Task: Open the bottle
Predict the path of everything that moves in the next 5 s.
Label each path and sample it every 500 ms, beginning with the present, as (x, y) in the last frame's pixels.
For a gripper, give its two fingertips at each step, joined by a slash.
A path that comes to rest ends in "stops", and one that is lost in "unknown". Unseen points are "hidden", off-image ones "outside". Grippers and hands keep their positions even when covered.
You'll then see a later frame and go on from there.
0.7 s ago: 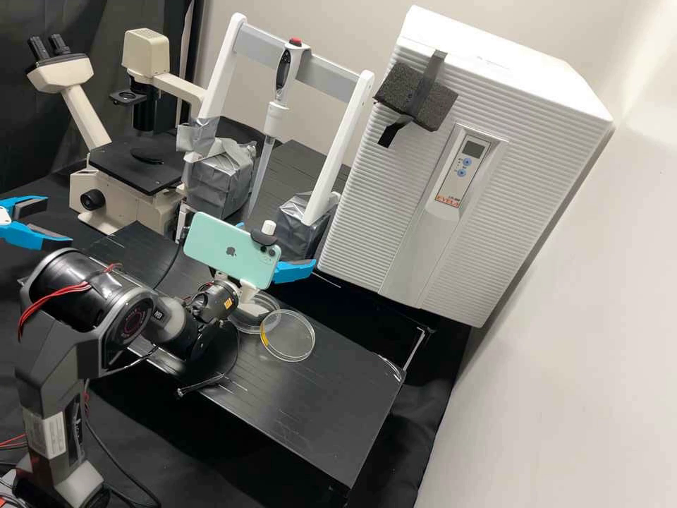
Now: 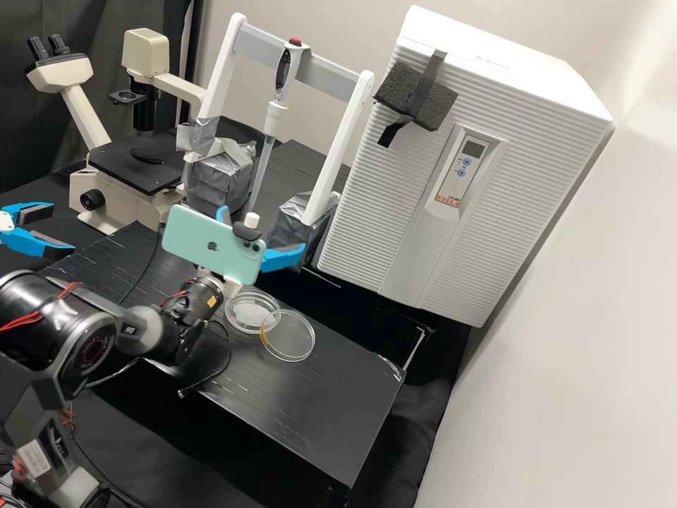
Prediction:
robot's right gripper: (304, 252)/(215, 208) (262, 247)/(170, 212) (259, 249)/(168, 215) (265, 254)/(176, 220) (237, 240)/(217, 233) (240, 238)/(221, 231) (241, 240)/(222, 232) (244, 243)/(225, 235) (241, 235)/(222, 227) (236, 227)/(216, 220) (179, 229)/(156, 224)

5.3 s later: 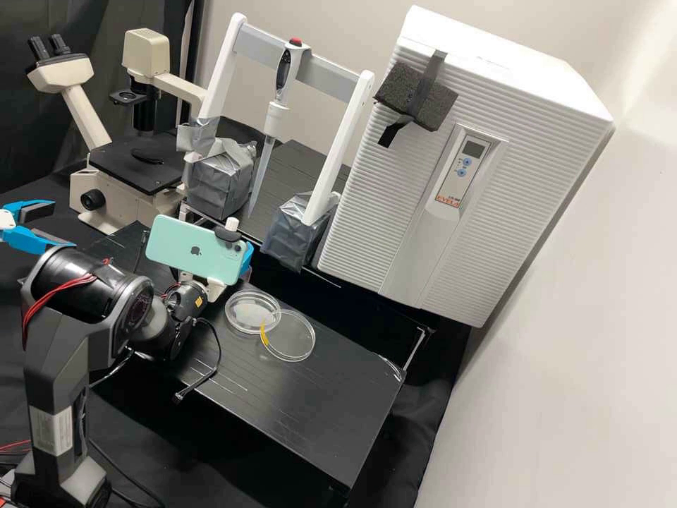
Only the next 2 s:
bottle cap: hidden hidden hidden (199, 228) (166, 230)
robot's right gripper: (245, 242)/(226, 235) (242, 225)/(223, 218) (218, 232)/(197, 225) (188, 236)/(165, 231) (198, 262)/(176, 257)

